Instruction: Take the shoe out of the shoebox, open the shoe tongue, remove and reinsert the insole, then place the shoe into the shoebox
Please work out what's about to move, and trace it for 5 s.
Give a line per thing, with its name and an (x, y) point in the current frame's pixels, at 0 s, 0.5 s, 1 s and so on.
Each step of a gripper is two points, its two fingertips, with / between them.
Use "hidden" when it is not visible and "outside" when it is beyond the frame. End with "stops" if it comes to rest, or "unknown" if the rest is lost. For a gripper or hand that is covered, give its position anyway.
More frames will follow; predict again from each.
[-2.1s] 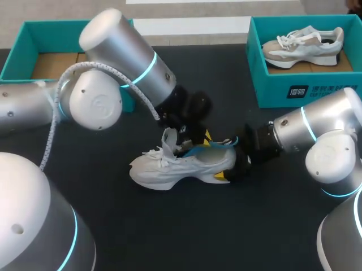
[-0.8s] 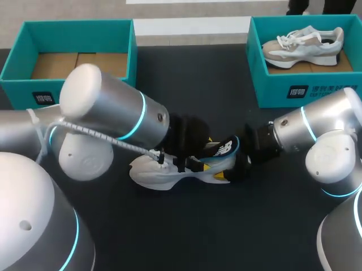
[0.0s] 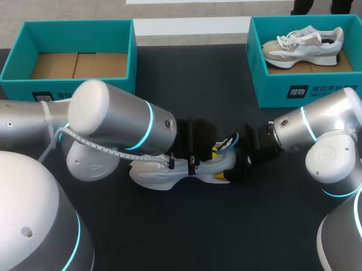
black and blue insole: (196, 155) (198, 155) (202, 148) (212, 120) (214, 73) (212, 60) (208, 57) (207, 62) (207, 73) (207, 80) (209, 79)
robot's left gripper: (215, 155)/(215, 156) (211, 151)/(211, 152) (214, 145)/(214, 146) (225, 108)/(225, 109) (219, 56)/(218, 58) (206, 41)/(206, 43) (204, 37)/(204, 38) (201, 25)/(200, 26) (198, 25)/(197, 24) (208, 43)/(207, 42) (210, 31)/(209, 30)

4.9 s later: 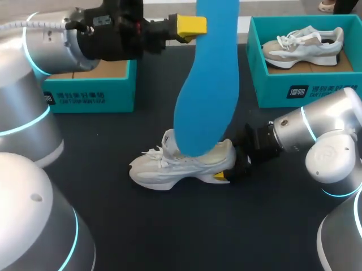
black and blue insole: (208, 78) (213, 84) (214, 83) (215, 82) stops
robot's left gripper: (207, 28)/(207, 28) (212, 36)/(211, 35) stops
robot's right gripper: (215, 179)/(214, 159) (215, 179)/(214, 159) (215, 179)/(214, 159) (214, 181)/(213, 158) (215, 178)/(214, 153) (216, 173)/(215, 147) (215, 171)/(213, 144) (214, 171)/(212, 144) (214, 171)/(212, 144) (218, 163)/(215, 137) (222, 162)/(220, 138)

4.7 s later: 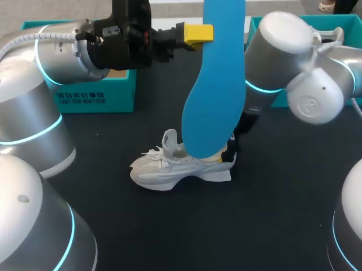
white sneaker: (182, 164) (182, 164) (182, 164) (182, 164) (183, 163) (184, 162) (187, 153) (189, 149) (190, 150) (191, 151) (192, 160)
robot's right gripper: (222, 163)/(218, 138) (219, 163)/(218, 138) (218, 163)/(217, 138) (210, 154)/(208, 131) (203, 159)/(203, 146) (205, 157)/(205, 156) (211, 160)/(211, 159) (214, 156)/(215, 156) (215, 155)/(216, 155) (206, 168)/(208, 168) (208, 177)/(209, 177)

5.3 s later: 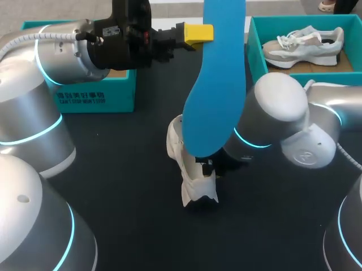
black and blue insole: (215, 79) (215, 79) (215, 79) (215, 79) (215, 79) (215, 79) (215, 79) (213, 80) (202, 85) (196, 87) (189, 93)
robot's left gripper: (214, 36)/(213, 35) (214, 36)/(213, 35) (214, 36)/(213, 35) (214, 36)/(213, 35) (214, 36)/(213, 35) (214, 36)/(213, 35) (214, 36)/(213, 35) (215, 39)/(214, 39) (193, 76)/(192, 76) (179, 84)/(179, 85) (180, 85)/(179, 87)
robot's right gripper: (206, 178)/(210, 178) (193, 167)/(217, 170) (201, 157)/(225, 164) (199, 138)/(217, 151) (215, 108)/(221, 128) (222, 100)/(229, 120) stops

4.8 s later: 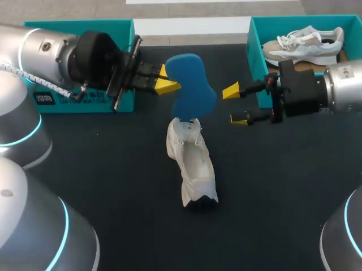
black and blue insole: (192, 88) (184, 101) (179, 109) (178, 114) (182, 114) (197, 115) (199, 114) (202, 114) (204, 118) (203, 124) (202, 127)
robot's left gripper: (180, 84)/(180, 86) (171, 104)/(170, 106) (167, 116)/(167, 117) (166, 128)/(166, 129) (171, 129)/(170, 130) (189, 126)/(189, 126) (194, 132)/(193, 132) (193, 135)/(193, 136) (172, 110)/(163, 125) (185, 79)/(159, 101) (193, 85)/(159, 103)
robot's right gripper: (223, 99)/(230, 120) (223, 99)/(230, 120) (223, 99)/(230, 120) (221, 97)/(227, 118) (207, 95)/(212, 117) (197, 94)/(201, 110) (198, 95)/(200, 105) (199, 102)/(200, 103) (204, 108)/(205, 109) (201, 113)/(201, 114) (200, 115)/(201, 116)

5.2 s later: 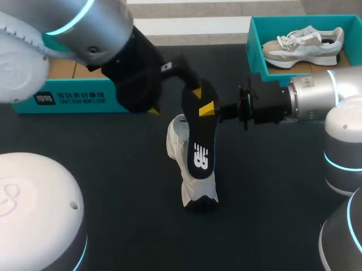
black and blue insole: (200, 128) (200, 128) (200, 129) (200, 128) (201, 127) (203, 128) (204, 128) (204, 123) (202, 120) (198, 122) (195, 124)
robot's left gripper: (197, 96)/(161, 111) (204, 85)/(165, 96) (203, 81)/(163, 88) (208, 77)/(167, 83) (212, 73)/(172, 81) (189, 76)/(154, 94) (173, 78)/(145, 101) (167, 80)/(146, 105) (166, 81)/(154, 109) (177, 91)/(172, 111) (189, 96)/(187, 108)
robot's right gripper: (199, 116)/(200, 118) (198, 117)/(198, 118) (198, 117)/(199, 118) (199, 116)/(199, 118) (200, 116)/(200, 117) (203, 116)/(203, 117) (203, 117)/(203, 118) (203, 112)/(203, 113) (202, 108)/(202, 109) (198, 111)/(198, 113) (195, 112)/(195, 113)

